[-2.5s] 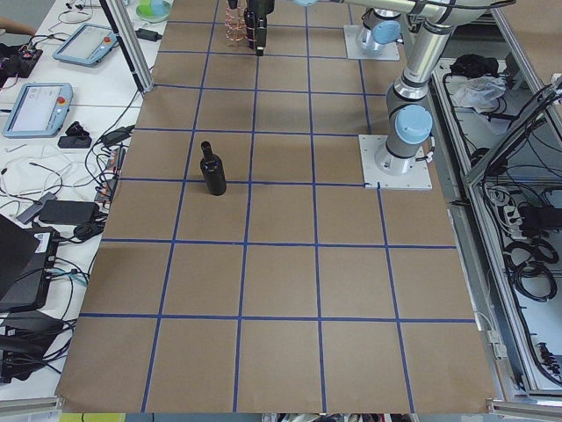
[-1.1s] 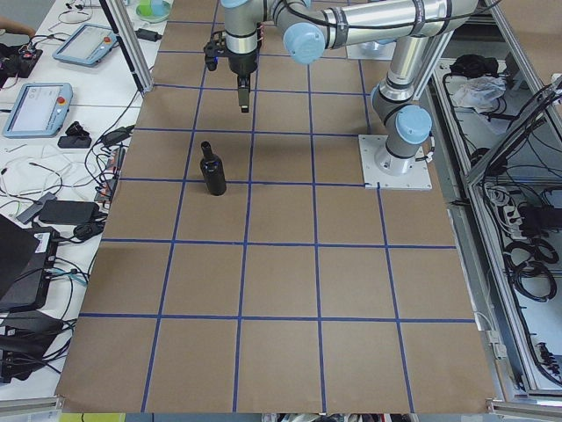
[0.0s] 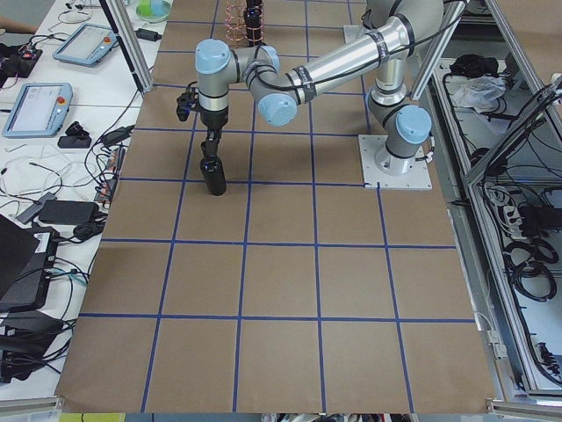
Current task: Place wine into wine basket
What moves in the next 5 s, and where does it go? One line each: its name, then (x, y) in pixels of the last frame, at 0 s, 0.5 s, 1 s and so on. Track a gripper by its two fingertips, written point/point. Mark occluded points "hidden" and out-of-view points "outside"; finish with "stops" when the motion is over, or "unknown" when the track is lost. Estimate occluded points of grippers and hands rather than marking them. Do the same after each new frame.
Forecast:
dark wine bottle: (212, 171) (212, 171) (212, 171) (212, 171) (216, 167) (222, 159) (238, 130) (258, 95) (276, 77) (281, 73) (282, 72)
robot's left gripper: (214, 158)/(218, 139) (206, 162)/(211, 143) (205, 161)/(209, 146) (206, 160)/(209, 146) (208, 159)/(210, 151) (215, 152)/(216, 144) (232, 116)/(233, 109) (259, 73)/(258, 67) (279, 53)/(276, 48) (288, 50)/(283, 45) (286, 52)/(281, 47)

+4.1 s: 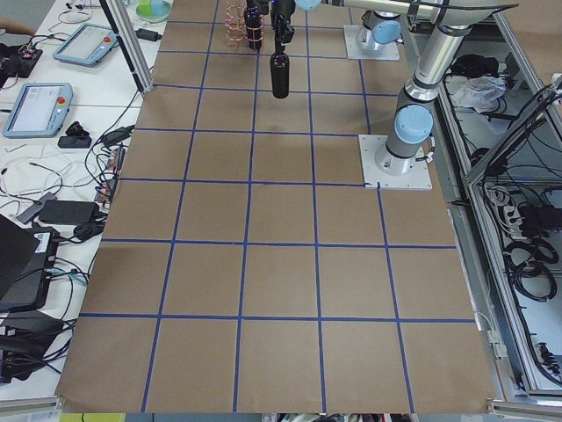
robot's left gripper: (282, 52)/(278, 47) (288, 50)/(283, 46) (286, 52)/(281, 48) (287, 55)/(282, 51) (288, 57)/(283, 52) (289, 57)/(284, 53) (289, 58)/(285, 54) (291, 59)/(286, 55) (291, 55)/(280, 42) (271, 51)/(265, 36) (262, 59)/(261, 42)
robot's right gripper: outside outside outside outside outside outside outside outside outside outside (271, 3)/outside

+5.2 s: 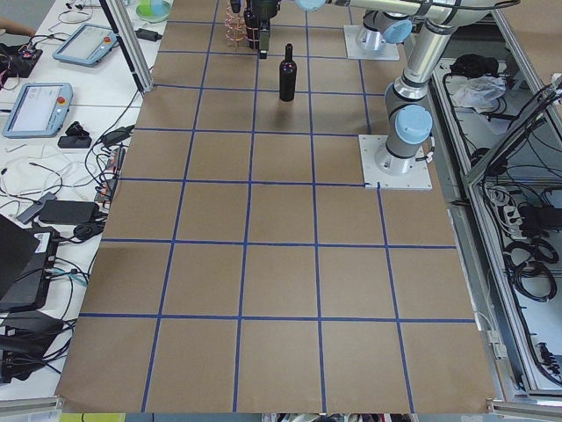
dark wine bottle: (287, 76) (287, 76) (287, 76) (287, 76) (287, 76) (287, 76) (287, 76) (286, 76) (283, 72) (280, 69) (277, 64)
robot's right gripper: (276, 11)/outside (286, 36)/(286, 23) (287, 53)/(288, 39) (288, 59)/(289, 46) (290, 61)/(290, 50) (290, 61)/(290, 52) (289, 60)/(290, 54) (288, 60)/(288, 53) (288, 60)/(288, 54) (286, 58)/(285, 53) (277, 44)/(277, 40)

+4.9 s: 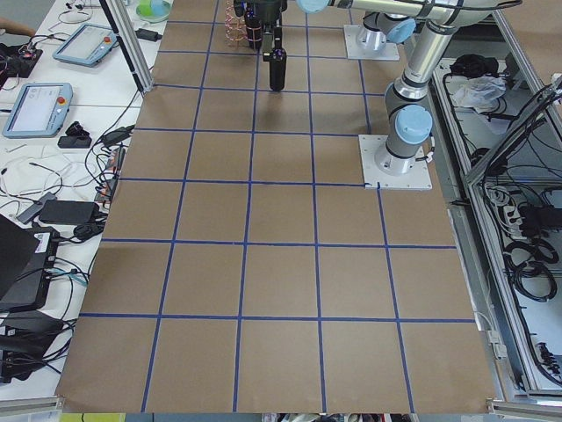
dark wine bottle: (278, 66) (272, 50) (266, 34) (260, 19) (254, 10) (252, 8) (252, 9) (252, 10) (252, 12) stops
robot's right gripper: (278, 47)/(278, 42) (273, 16)/(273, 11) outside outside outside outside outside outside outside outside outside

